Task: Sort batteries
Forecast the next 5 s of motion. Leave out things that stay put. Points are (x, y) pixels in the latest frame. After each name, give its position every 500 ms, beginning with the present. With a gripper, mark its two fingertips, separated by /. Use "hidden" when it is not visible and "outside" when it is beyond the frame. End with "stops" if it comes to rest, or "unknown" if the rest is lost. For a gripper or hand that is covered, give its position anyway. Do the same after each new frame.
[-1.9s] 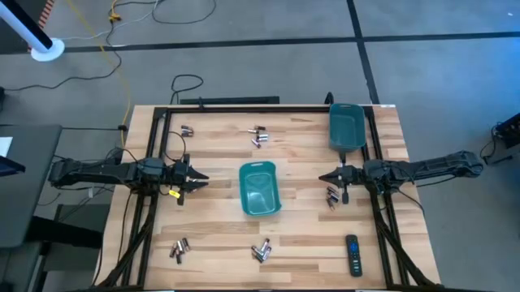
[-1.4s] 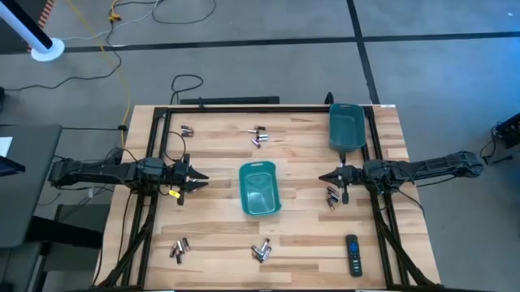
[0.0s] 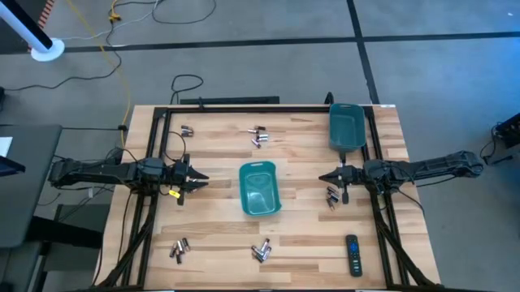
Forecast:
robot's right gripper: (319, 179)/(319, 178) (319, 179)/(319, 178) (319, 179)/(319, 178) (319, 179)/(319, 178) (319, 179)/(319, 177) (319, 179)/(319, 177) (331, 143)/(332, 143) (344, 121)/(345, 121) stops

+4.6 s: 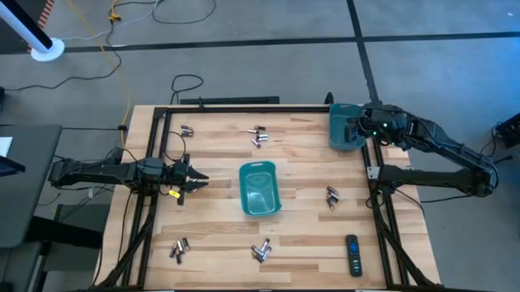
dark teal plastic bin: (347, 127) (347, 127) (347, 127) (347, 127) (347, 127) (337, 134) (324, 142) (311, 151) (298, 171) (294, 182) (295, 186)
robot's right gripper: (346, 120)/(347, 120) (348, 123)/(348, 122) (356, 127)/(359, 127) (363, 128)/(373, 129) (360, 136)/(369, 137) (363, 142)/(364, 142) (353, 146)/(353, 146) (324, 170)/(324, 170) (315, 188)/(315, 188) (311, 199)/(311, 199) (308, 204)/(308, 204)

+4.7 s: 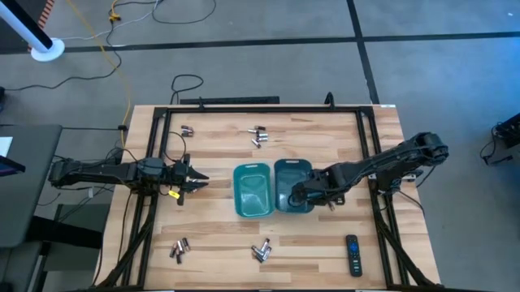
robot's right gripper: (308, 204)/(308, 204) (313, 203)/(313, 203) (316, 202)/(316, 202) (316, 202)/(316, 202) (315, 202)/(318, 202) (313, 202)/(317, 202) (313, 202)/(317, 202) (315, 192)/(319, 192) (325, 188)/(330, 187) stops

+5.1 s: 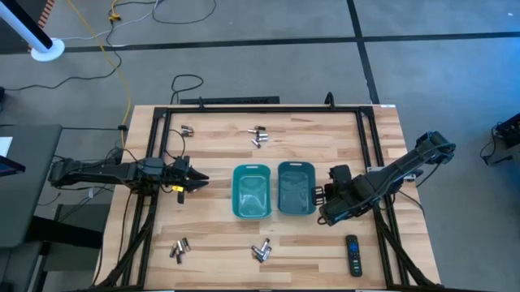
robot's right gripper: (326, 188)/(332, 188) (321, 189)/(332, 187) (329, 186)/(340, 184) (337, 185)/(345, 181) (333, 187)/(339, 180) (331, 190)/(336, 184) stops

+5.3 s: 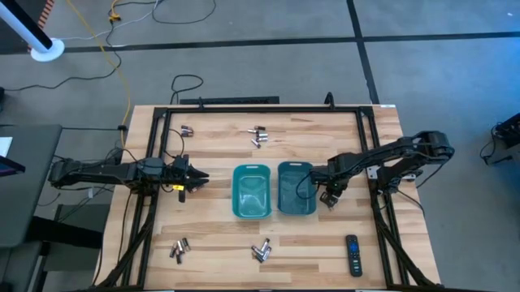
robot's right gripper: (334, 192)/(336, 190) (336, 190)/(337, 188) (348, 185)/(350, 184) (353, 173)/(354, 172) (314, 175)/(315, 173) (298, 185)/(299, 183) (295, 192)/(296, 190) (295, 193)/(297, 189) (295, 193)/(299, 187) (301, 175)/(305, 170) (317, 180)/(322, 177)

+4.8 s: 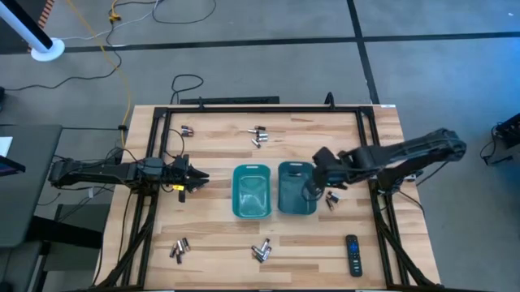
robot's left gripper: (209, 178)/(209, 182) (209, 176)/(209, 180) (202, 168)/(202, 169) (204, 169)/(205, 170) (201, 167)/(205, 174) (188, 172)/(192, 177) (192, 170)/(196, 175) (194, 172)/(197, 177) (191, 174)/(195, 180) stops

